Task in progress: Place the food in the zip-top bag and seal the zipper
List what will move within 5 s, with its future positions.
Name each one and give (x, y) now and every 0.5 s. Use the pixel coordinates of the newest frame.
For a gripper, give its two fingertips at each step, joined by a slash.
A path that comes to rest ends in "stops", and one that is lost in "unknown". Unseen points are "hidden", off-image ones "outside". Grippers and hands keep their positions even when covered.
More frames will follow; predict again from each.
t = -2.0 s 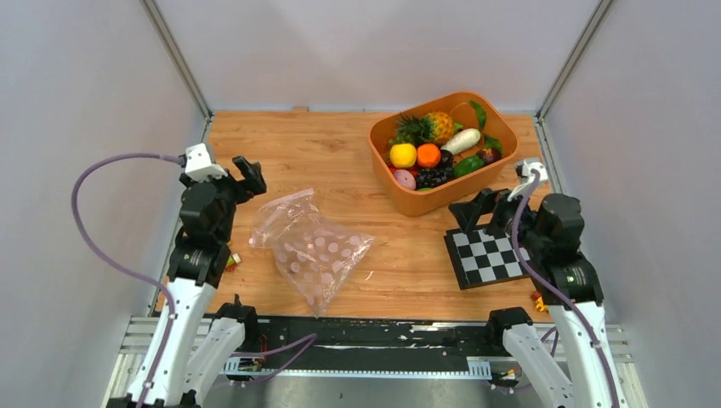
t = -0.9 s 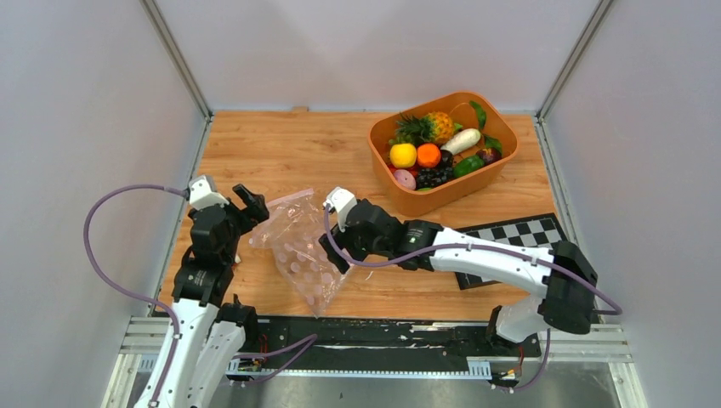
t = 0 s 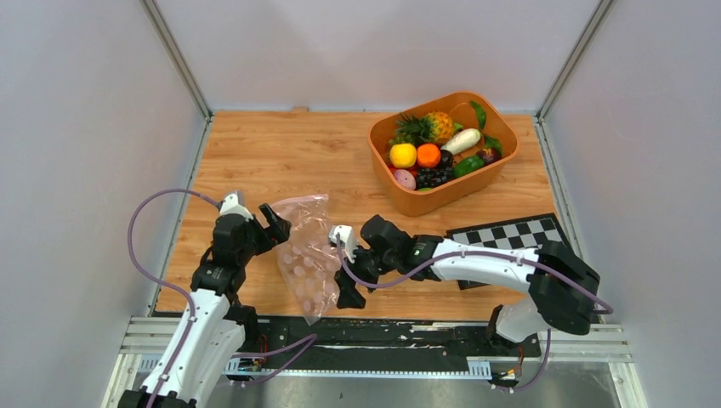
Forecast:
clear dotted zip-top bag: (309, 251) (315, 255) (305, 255) (308, 256) (311, 256) (311, 256) (309, 258) (304, 263) (304, 263) (314, 245) (326, 205)
robot's left gripper: (263, 235)/(288, 223) (269, 238)/(293, 228) (289, 234)/(306, 229) (282, 225)/(304, 222) (279, 228)/(302, 227) (285, 226)/(306, 223) (286, 224)/(306, 222) (286, 224)/(306, 221) (286, 223)/(306, 221) (287, 224)/(307, 222) (276, 219)/(298, 218)
robot's right gripper: (338, 304)/(347, 279) (344, 260)/(366, 241) (326, 308)/(335, 282) (343, 267)/(361, 240) (334, 212)/(349, 195) (322, 223)/(335, 204) (325, 222)/(331, 211) (325, 222)/(330, 212) (327, 224)/(330, 219) (337, 214)/(337, 214) (355, 183)/(355, 183)

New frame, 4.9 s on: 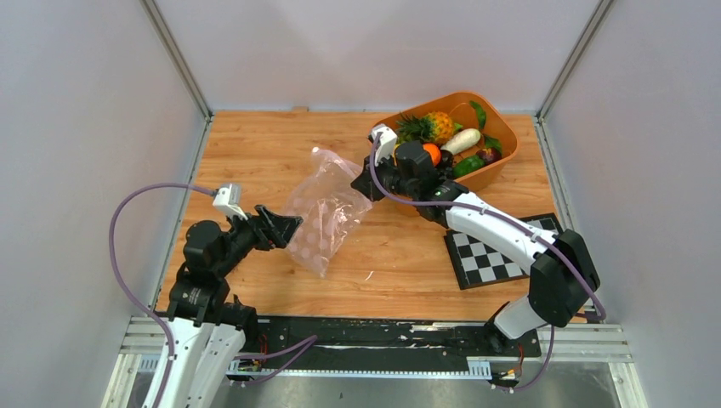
clear dotted zip-top bag: (327, 211) (326, 196) (327, 193) (327, 195) (326, 201) (331, 199) (327, 212) (313, 245) stops
robot's left gripper: (278, 218)/(300, 217) (283, 232)/(302, 227) (288, 245)/(304, 236) (290, 239)/(303, 232) (292, 231)/(292, 231) (283, 241)/(294, 235) (268, 219)/(287, 213) (291, 208)/(308, 205) (325, 207)/(347, 208) (333, 212)/(356, 214) (337, 215)/(352, 216)
robot's right gripper: (352, 185)/(353, 185) (357, 177)/(357, 177) (360, 176)/(361, 176) (357, 181)/(357, 181) (359, 183)/(359, 183) (371, 173)/(372, 173) (362, 198)/(362, 198) (351, 232)/(351, 232) (351, 232)/(351, 232) (349, 237)/(349, 237) (345, 240)/(346, 239)

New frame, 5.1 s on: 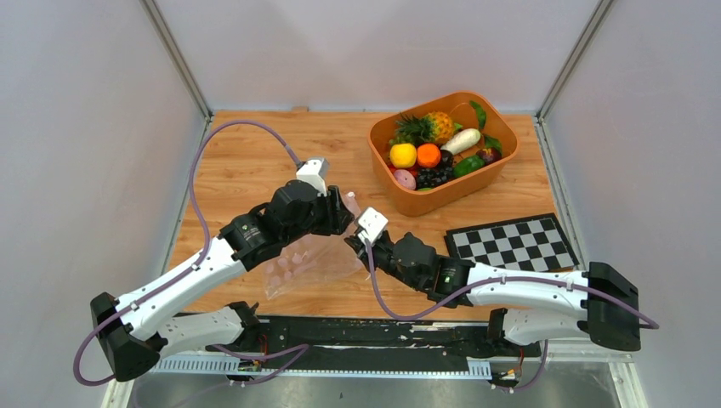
clear dotted zip-top bag: (315, 247) (315, 247) (319, 245) (318, 240) (319, 239) (319, 238) (319, 229) (323, 223) (327, 215) (320, 213) (319, 211)
robot's left gripper: (338, 215)/(353, 216) (338, 219)/(357, 223) (345, 219)/(350, 220) (338, 216)/(338, 216) (335, 216)/(335, 216) (329, 220)/(336, 222) (326, 220)/(342, 225) (320, 218)/(320, 218) (307, 211)/(307, 211) (311, 206)/(311, 206) (319, 202)/(319, 202)
robot's right gripper: (345, 240)/(346, 239) (346, 238)/(347, 237) (344, 238)/(344, 238) (342, 239)/(354, 227) (359, 221)/(374, 215) (354, 229)/(354, 228) (352, 223)/(352, 223) (355, 221)/(355, 221) (362, 206)/(364, 206) (372, 184)/(389, 180) (417, 142)/(438, 155)

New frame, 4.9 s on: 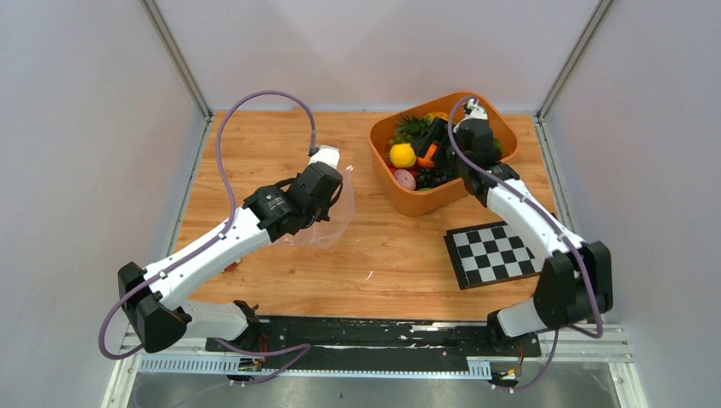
clear dotted zip-top bag: (319, 212) (320, 209) (321, 209) (321, 215) (321, 218) (320, 218) (321, 219) (317, 224) stops
toy pineapple: (428, 128) (428, 128) (428, 128) (429, 111) (426, 131) (382, 193) (366, 215) (367, 220) stops
robot's left gripper: (318, 203)/(318, 203) (323, 197)/(323, 197) (327, 199)/(327, 199) (323, 210)/(323, 210) (326, 209)/(326, 209) (329, 207)/(329, 207) (328, 207)/(328, 207) (333, 211)/(335, 212) (339, 212)/(342, 214) stops
robot's right gripper: (413, 144)/(435, 154) (413, 122)/(426, 143) (411, 126)/(413, 136) (412, 120)/(414, 124) (417, 164)/(421, 165) (383, 232)/(385, 228) (381, 242)/(384, 238) (388, 245)/(393, 238) (389, 242)/(397, 232) (385, 238)/(390, 231) (383, 238)/(387, 232)

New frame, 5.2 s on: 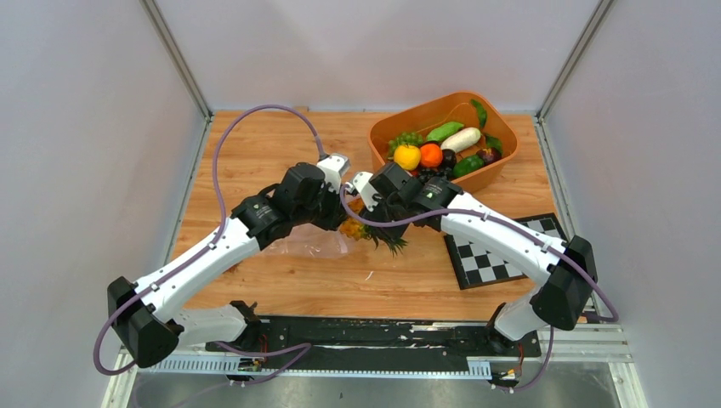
clear dotted zip-top bag: (312, 225) (313, 224) (321, 215) (325, 230) (326, 233) (332, 226) (330, 223) (323, 201) (303, 199) (317, 214) (326, 214)
toy pineapple: (363, 221) (361, 218) (354, 204) (345, 212) (336, 224) (322, 229) (323, 228) (329, 216) (306, 217) (313, 229) (312, 231)
robot's left gripper: (345, 216)/(347, 217) (348, 215)/(351, 216) (349, 218)/(351, 219) (354, 215)/(356, 216) (358, 217)/(359, 217) (341, 208)/(342, 208) (340, 206)/(341, 206) (305, 189)/(305, 189) (277, 183)/(277, 183) (305, 198)/(305, 198) (314, 195)/(314, 195)
robot's right gripper: (381, 236)/(385, 230) (376, 231)/(381, 226) (374, 214)/(379, 210) (367, 216)/(371, 212) (359, 221)/(364, 214) (370, 208)/(382, 196) (368, 216)/(373, 214) (348, 191)/(348, 191) (314, 180)/(314, 180) (338, 199)/(339, 198) (356, 192)/(359, 190)

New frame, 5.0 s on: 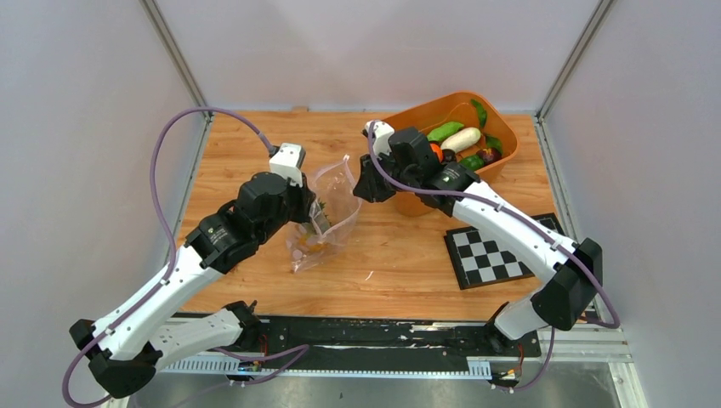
orange bin of toy produce: (443, 153) (443, 153) (431, 164) (412, 180) stops
white toy radish with green leaves: (463, 139) (463, 139) (455, 148) (442, 163) (438, 164) (435, 166) (432, 148) (427, 135) (416, 134) (374, 159) (374, 159)
robot's right gripper: (355, 192)/(359, 190) (365, 185)/(385, 172) (398, 171)/(424, 167) (363, 210)/(382, 200) (410, 157)/(442, 161) (428, 158)/(449, 172) (433, 151)/(442, 157) (424, 142)/(434, 146) (415, 139)/(422, 139) (383, 148)/(403, 142) (374, 170)/(397, 152)

